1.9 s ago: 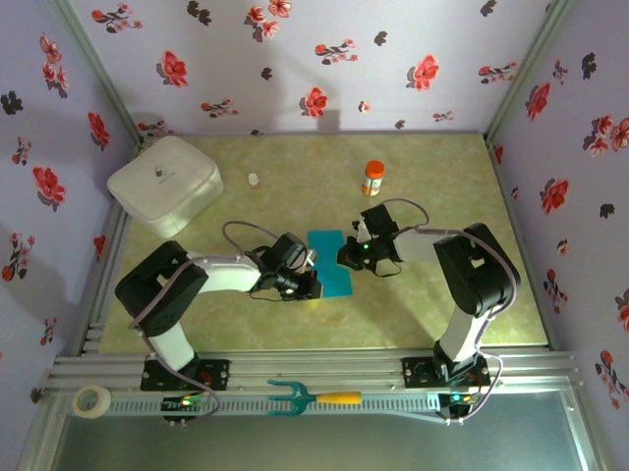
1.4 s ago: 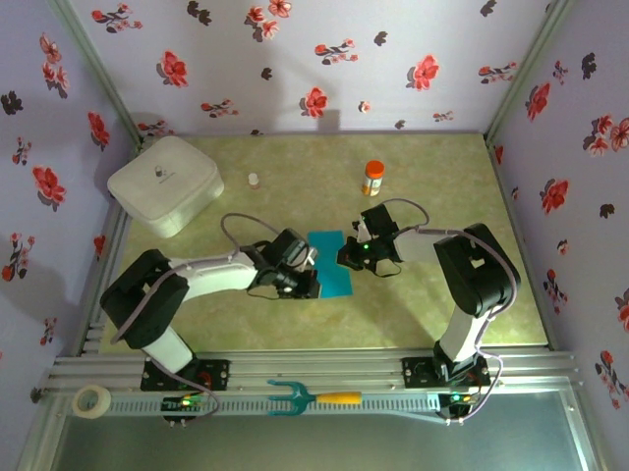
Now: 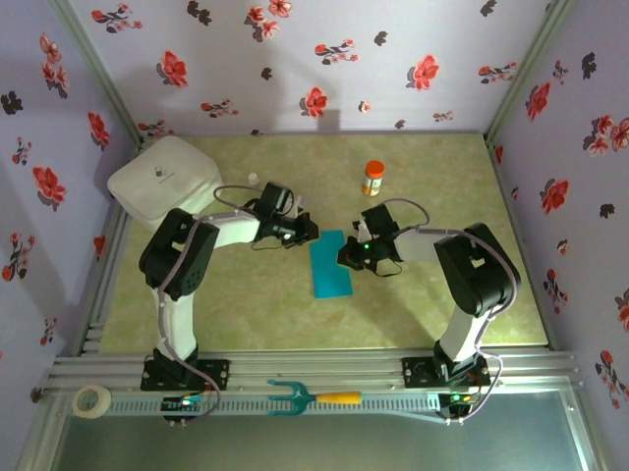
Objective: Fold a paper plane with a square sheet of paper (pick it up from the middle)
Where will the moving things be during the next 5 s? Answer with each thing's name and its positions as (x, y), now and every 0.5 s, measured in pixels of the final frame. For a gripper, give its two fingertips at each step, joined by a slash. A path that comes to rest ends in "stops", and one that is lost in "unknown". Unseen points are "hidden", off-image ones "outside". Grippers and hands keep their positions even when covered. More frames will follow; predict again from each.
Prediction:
robot's left gripper: (320, 237)/(320, 237) (315, 238)/(315, 238) (311, 230)/(311, 230) (319, 223)/(319, 223) (322, 239)/(323, 238) stops
robot's right gripper: (340, 263)/(340, 263) (340, 263)/(340, 263) (340, 263)/(340, 263) (343, 254)/(349, 257) (364, 265)/(370, 270) (350, 279)/(358, 285) (347, 283)/(356, 290) (344, 283)/(353, 290) (348, 286)/(357, 292) (344, 283)/(352, 290) (347, 288)/(356, 294)

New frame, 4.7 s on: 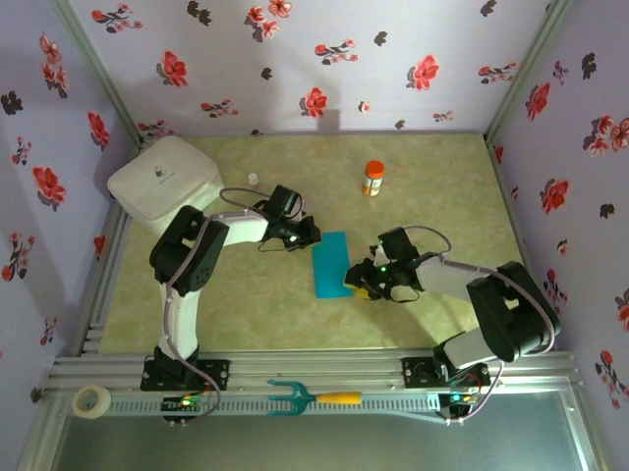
robot's left gripper: (320, 242)/(321, 241) (320, 242)/(321, 241) (320, 242)/(321, 241) (321, 243)/(323, 242) (316, 225)/(325, 223) (309, 253)/(318, 255) (304, 252)/(314, 256) (332, 271)/(343, 287) (338, 274)/(346, 294) (336, 271)/(342, 286) (338, 277)/(339, 278)
robot's right gripper: (345, 284)/(353, 291) (346, 287)/(354, 293) (340, 276)/(348, 282) (341, 263)/(346, 267) (341, 258)/(342, 259) (338, 257)/(340, 260) (337, 263)/(339, 265) (337, 261)/(337, 261) stops

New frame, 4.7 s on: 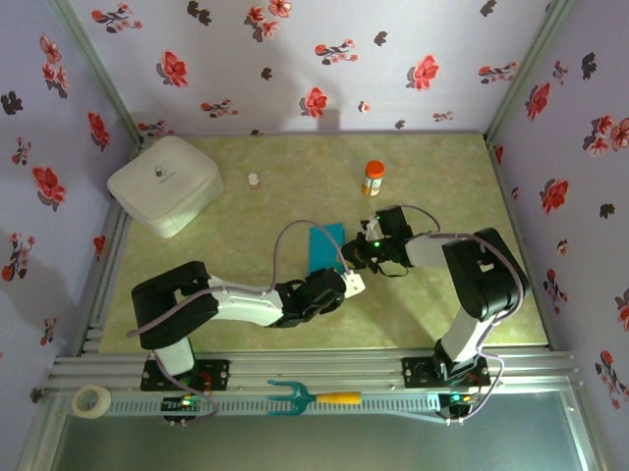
folded teal paper: (326, 257) (330, 259) (335, 261) stops
robot's left gripper: (337, 274)/(341, 283) (339, 276)/(339, 277) (348, 270)/(349, 270) (351, 273)/(351, 273) (348, 270)/(348, 270) (339, 269)/(340, 269) (334, 273)/(334, 273) (333, 273)/(333, 274) (333, 273)/(333, 273) stops
robot's right gripper: (338, 259)/(338, 259) (338, 255)/(342, 260) (367, 254)/(374, 260) (355, 278)/(355, 278) (355, 283)/(355, 283) (356, 282)/(357, 282) (356, 282)/(357, 282) (356, 282)/(357, 282) (355, 280)/(357, 280) (351, 283)/(351, 284) (351, 283)/(352, 283)

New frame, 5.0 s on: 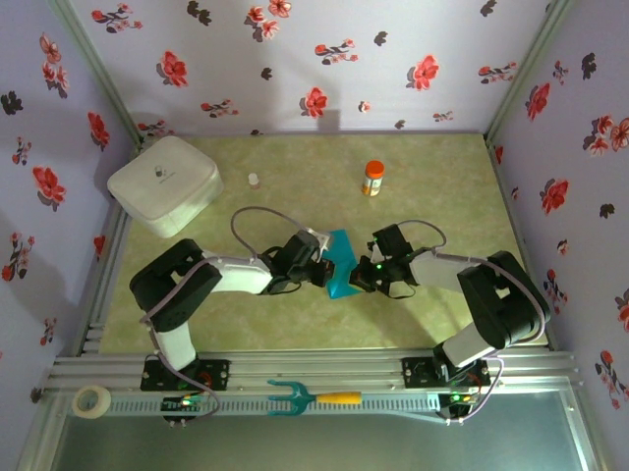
robot's right gripper: (351, 283)/(352, 283) (351, 283)/(352, 283) (351, 283)/(352, 283) (351, 283)/(352, 283) (351, 283)/(352, 283) (350, 279)/(351, 280) (339, 262)/(339, 262) (340, 270)/(340, 271) (343, 260)/(344, 261) (350, 261)/(351, 261) (355, 257)/(355, 257)

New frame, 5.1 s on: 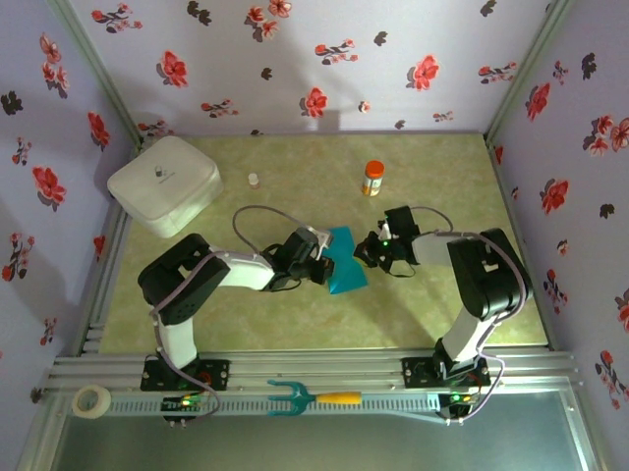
robot's left gripper: (332, 267)/(332, 267) (332, 267)/(332, 267) (332, 267)/(332, 267) (326, 256)/(334, 258) (339, 271)/(341, 271) (341, 278)/(342, 278) (340, 281)/(342, 281) (339, 283)/(341, 283) (334, 288)/(336, 288) stops
robot's right gripper: (355, 257)/(355, 257) (349, 253)/(350, 254) (344, 269)/(344, 270) stops

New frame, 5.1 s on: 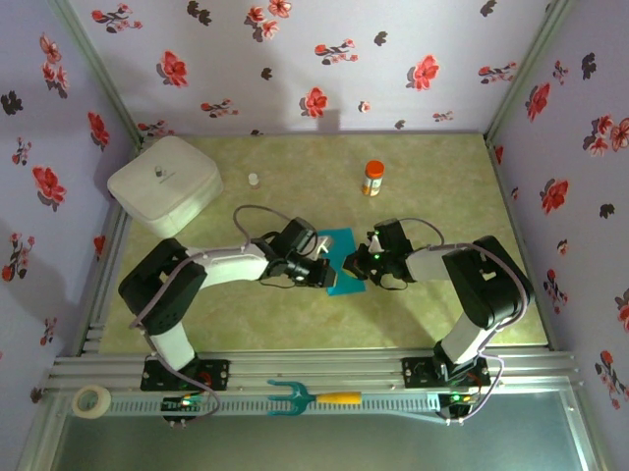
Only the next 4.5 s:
robot's left gripper: (334, 284)/(336, 284) (334, 290)/(336, 290) (329, 298)/(330, 298) (338, 271)/(338, 271) (335, 281)/(336, 281) (335, 281)/(335, 281) (334, 281)/(335, 281) (334, 281)/(335, 281) (338, 273)/(338, 273) (349, 278)/(349, 278)
robot's right gripper: (344, 268)/(344, 268) (344, 268)/(344, 268) (343, 268)/(344, 269) (343, 268)/(344, 269) (344, 268)/(344, 269) (342, 269)/(342, 269) (359, 255)/(360, 256) (348, 262)/(348, 263) stops

